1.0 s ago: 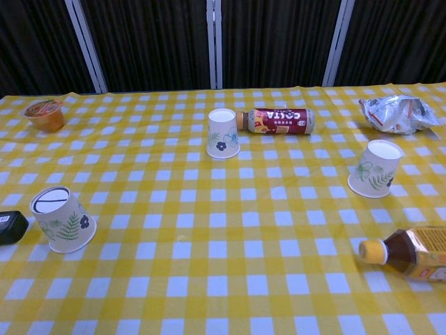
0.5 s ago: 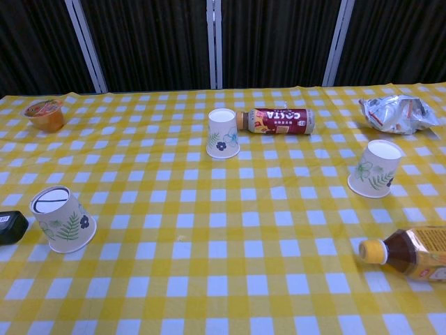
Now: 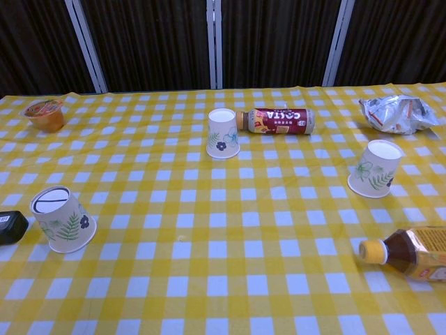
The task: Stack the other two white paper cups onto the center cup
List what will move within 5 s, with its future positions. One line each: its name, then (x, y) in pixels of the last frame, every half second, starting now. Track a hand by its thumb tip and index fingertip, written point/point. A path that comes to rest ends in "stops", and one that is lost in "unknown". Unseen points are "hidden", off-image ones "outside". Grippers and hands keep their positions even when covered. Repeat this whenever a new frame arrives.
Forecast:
white floral paper cup with black-lined base: (64, 220) (64, 220) (64, 220) (63, 205) (115, 117) (181, 84) (214, 98) (222, 125) (223, 131) stops
left robot hand: outside (3, 219)/(38, 171) (33, 223)/(65, 181) (38, 204)/(68, 174) (93, 113)/(115, 84) (167, 79)/(180, 54) (203, 94)/(212, 70) (190, 111)/(202, 57) (69, 125)/(79, 46) outside outside

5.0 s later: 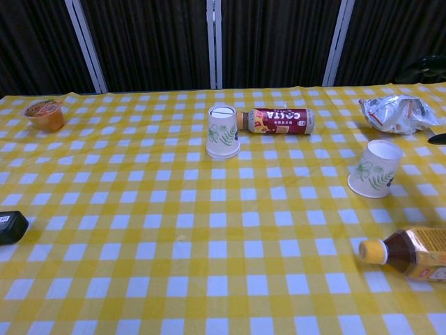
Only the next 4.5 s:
white floral paper cup: (375, 169) (375, 169) (375, 169) (377, 169) (347, 137) (269, 103) (231, 91) (222, 104) (222, 122) (222, 122)
right robot hand: (429, 141)/(397, 80) (393, 159)/(367, 117) (384, 163)/(363, 129) (383, 167)/(368, 144) (354, 134)/(340, 114) (273, 100)/(264, 74) (234, 90)/(227, 63) (224, 98)/(214, 62) (239, 108)/(225, 50) (261, 110)/(247, 44)

